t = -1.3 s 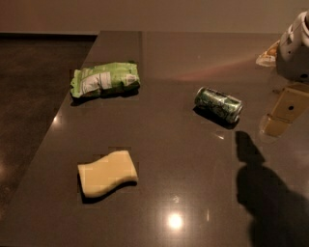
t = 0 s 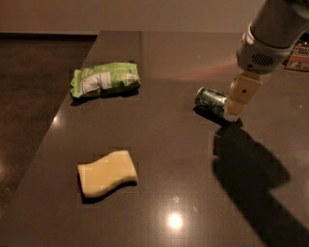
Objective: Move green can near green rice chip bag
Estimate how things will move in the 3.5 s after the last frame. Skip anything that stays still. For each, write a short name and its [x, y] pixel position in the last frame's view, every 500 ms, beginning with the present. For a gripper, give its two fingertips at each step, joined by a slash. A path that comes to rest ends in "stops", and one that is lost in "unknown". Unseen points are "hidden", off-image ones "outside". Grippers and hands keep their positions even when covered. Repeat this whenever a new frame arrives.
green can: [219, 105] [219, 105] [219, 105] [214, 102] [210, 98] [188, 90] [165, 89] [149, 90]
robot gripper: [230, 119]/[234, 87] [220, 122]/[227, 92] [209, 125]/[220, 98] [206, 118]/[216, 94] [203, 110]/[211, 91] [182, 102]/[189, 83] [160, 100]/[166, 81] [145, 101]/[149, 81]

